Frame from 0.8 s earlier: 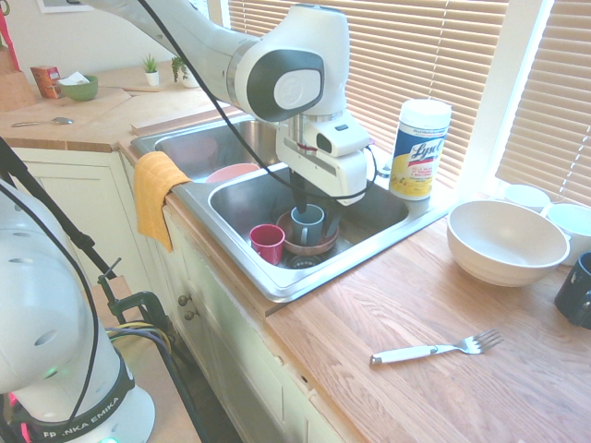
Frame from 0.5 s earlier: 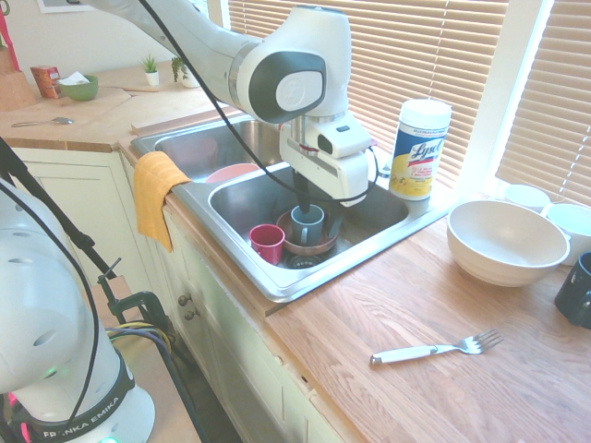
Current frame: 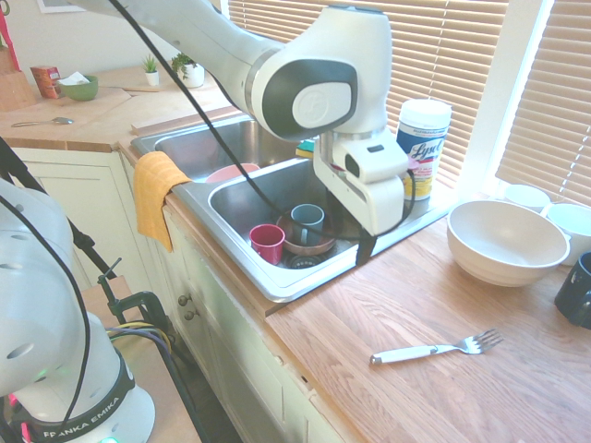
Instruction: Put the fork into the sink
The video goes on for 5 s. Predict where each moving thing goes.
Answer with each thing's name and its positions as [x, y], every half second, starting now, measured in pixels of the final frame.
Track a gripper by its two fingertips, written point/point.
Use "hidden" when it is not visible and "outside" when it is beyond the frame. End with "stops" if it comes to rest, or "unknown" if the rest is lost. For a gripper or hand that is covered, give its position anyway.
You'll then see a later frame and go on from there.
white-handled fork: [437, 349] [437, 349] [436, 348] [436, 348] [436, 346] [431, 336] [438, 313] [446, 236] [369, 171] [338, 198] [332, 225]
gripper: [364, 264]/[341, 235] [397, 347]/[374, 303] [409, 365]/[385, 319] [418, 360]/[394, 316] [410, 354]/[395, 325] [406, 347]/[399, 332] [407, 336]/[406, 335] [434, 242]/[433, 241] [355, 167]/[354, 166] [326, 203]/[325, 203] [315, 236]/[314, 236]

